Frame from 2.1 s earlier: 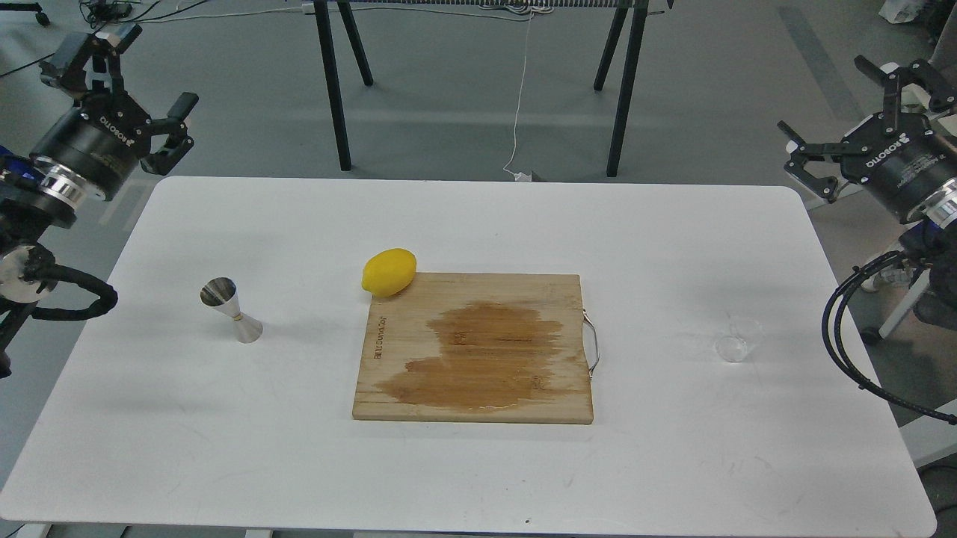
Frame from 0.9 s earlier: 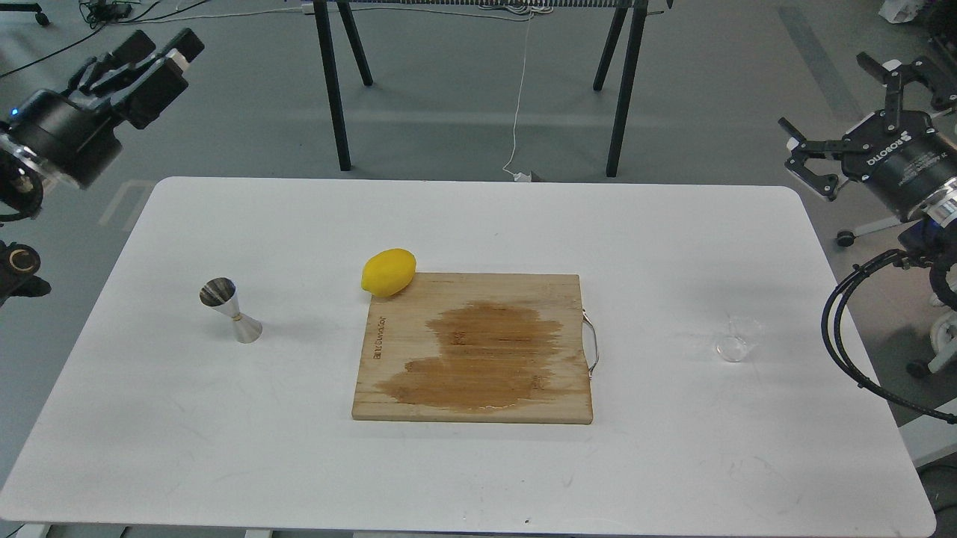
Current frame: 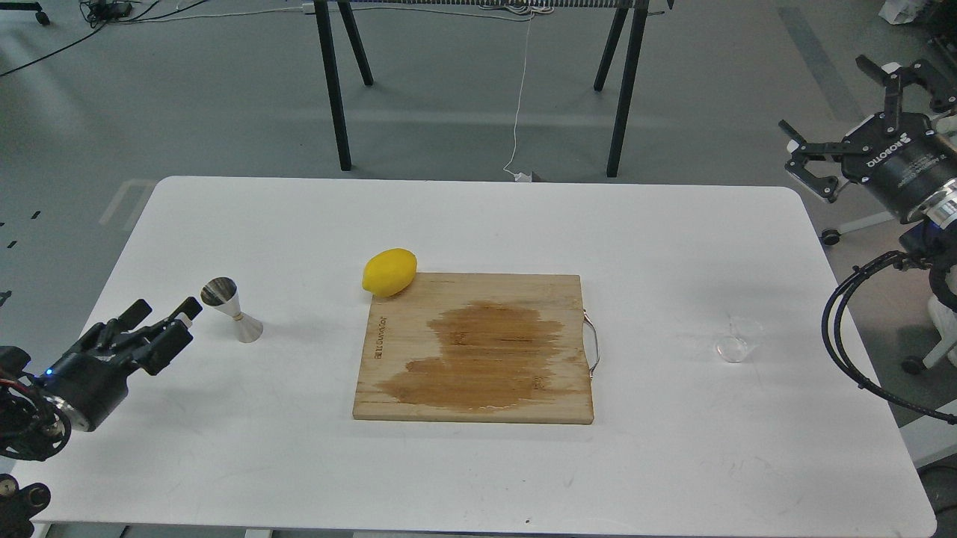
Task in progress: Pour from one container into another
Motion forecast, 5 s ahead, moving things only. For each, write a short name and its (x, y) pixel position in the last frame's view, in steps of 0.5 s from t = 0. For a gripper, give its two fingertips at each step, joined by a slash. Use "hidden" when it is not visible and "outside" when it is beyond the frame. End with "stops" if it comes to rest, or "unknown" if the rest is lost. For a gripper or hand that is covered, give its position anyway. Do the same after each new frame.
steel jigger: (232, 309) (232, 309) (232, 309) (232, 309) (232, 309) (228, 308) (222, 306) (293, 146) (489, 193) (498, 296) (484, 307)
robot's left gripper: (189, 337)/(141, 342) (216, 361)/(169, 370) (245, 359)/(199, 367) (258, 349)/(212, 357) (265, 337)/(219, 345) (245, 330)/(219, 335) (231, 326)/(231, 326) (319, 123)/(319, 122) (509, 216)/(509, 216) (509, 309)/(508, 308) (484, 329)/(481, 328)
robot's right gripper: (828, 68)/(761, 125) (833, 61)/(764, 119) (835, 55)/(765, 114) (839, 53)/(768, 111) (842, 50)/(771, 109) (843, 49)/(771, 108) (840, 50)/(769, 109) (843, 55)/(774, 112) (827, 147)/(769, 197) (836, 142)/(777, 193) (843, 137)/(783, 188)

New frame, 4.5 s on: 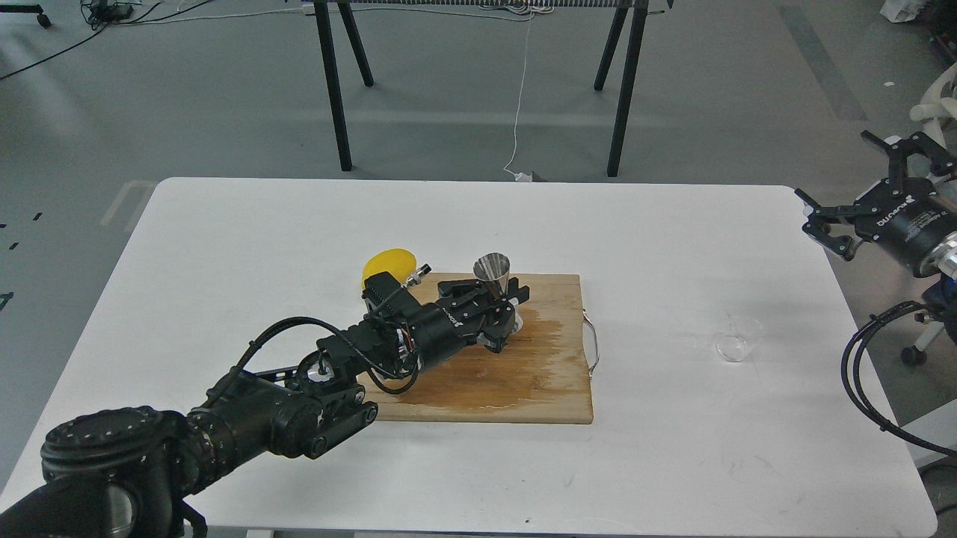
steel jigger: (499, 294) (486, 306) (473, 318) (474, 323) stops
robot's left gripper: (514, 305)/(513, 305) (484, 326)/(482, 325) (488, 337)/(475, 328) (499, 351)/(463, 324) (502, 361)/(464, 331) (493, 370)/(454, 342) (461, 367)/(424, 341) (233, 112)/(199, 130) (152, 96)/(174, 154) (149, 119)/(175, 177) (165, 141)/(189, 197)
robot's right gripper: (836, 142)/(777, 193) (842, 137)/(782, 188) (844, 134)/(784, 186) (849, 132)/(788, 183) (852, 130)/(790, 181) (854, 126)/(791, 177) (856, 116)/(792, 168) (844, 89)/(780, 144) (824, 11)/(747, 58) (936, 197)/(864, 206) (872, 345)/(808, 352)

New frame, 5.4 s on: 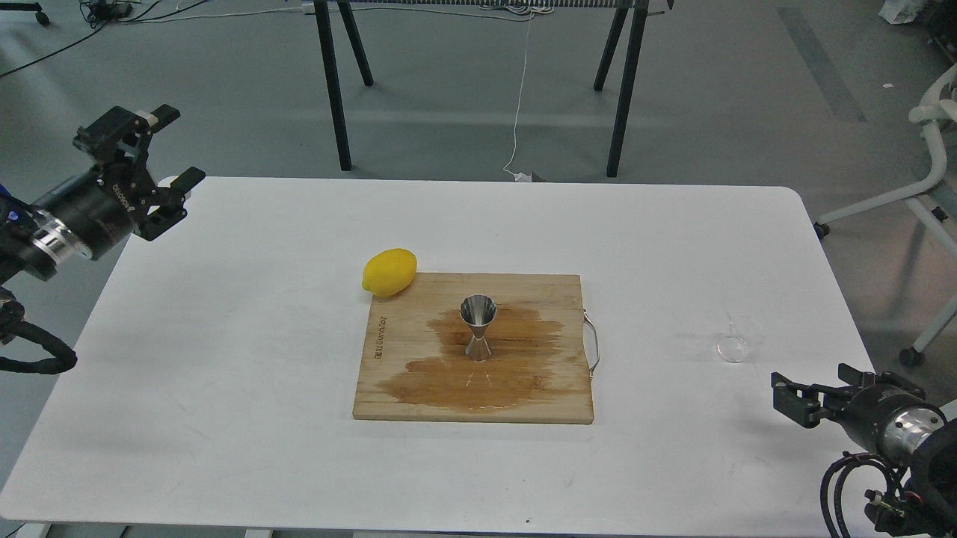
small clear glass cup: (737, 339) (737, 339) (737, 339) (737, 339) (736, 338) (730, 330) (671, 199) (583, 216) (496, 237) (493, 249) (487, 255)
robot's left gripper: (172, 150)/(195, 206) (171, 157)/(194, 213) (171, 162)/(195, 218) (174, 165)/(197, 220) (171, 166)/(194, 220) (166, 167)/(189, 221) (170, 171)/(192, 226) (176, 173)/(197, 228) stops
robot's right gripper: (819, 369)/(759, 376) (773, 350)/(718, 361) (754, 342)/(700, 350) (744, 331)/(697, 337) (728, 330)/(698, 334) (718, 323)/(699, 326) (639, 185)/(626, 199) (531, 199)/(531, 219) (469, 236)/(476, 254) (470, 248)/(481, 263) (461, 262)/(473, 275)

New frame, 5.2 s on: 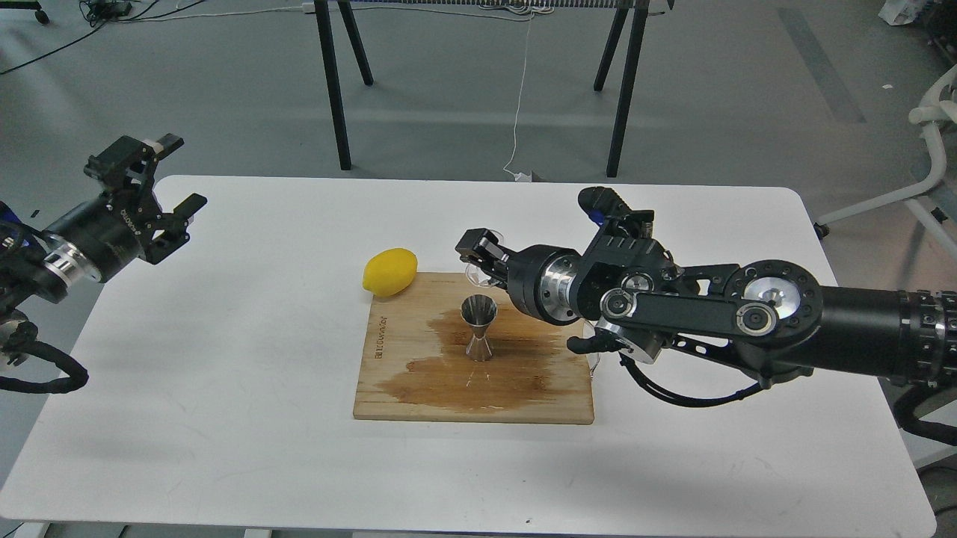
small clear glass cup: (484, 257) (482, 259) (479, 260) (476, 262) (473, 262) (482, 234) (573, 181) (742, 215) (756, 296) (757, 320) (740, 329)
robot's right gripper: (459, 270)/(473, 281) (455, 278)/(470, 287) (451, 275)/(467, 282) (449, 278)/(465, 283) (448, 280)/(464, 283) (449, 257)/(465, 261) (532, 141)/(525, 161) (737, 219)/(720, 225) (740, 289)/(724, 292) (743, 317)/(725, 321) (725, 324)/(704, 329)

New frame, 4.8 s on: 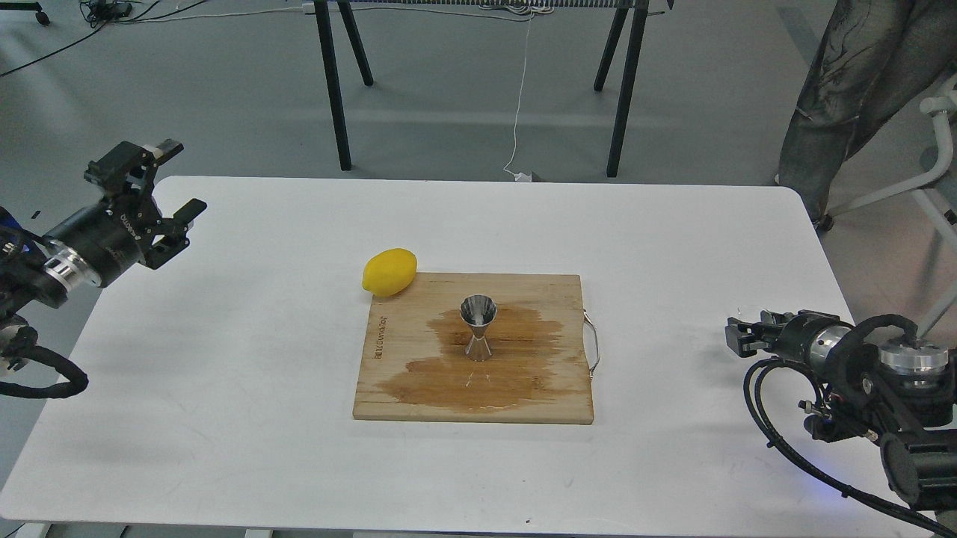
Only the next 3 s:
small clear glass cup: (751, 324) (730, 333) stops
robot's left gripper: (175, 182)/(197, 236) (175, 182)/(197, 236) (175, 182)/(197, 236) (175, 183)/(197, 236) (175, 183)/(197, 236) (173, 174)/(195, 228) (151, 94)/(187, 154)
robot's right gripper: (736, 319)/(716, 323) (718, 326)/(696, 332) (720, 322)/(691, 330) (726, 321)/(688, 332) (733, 315)/(683, 329) (733, 219)/(680, 245) (759, 51)/(693, 109)

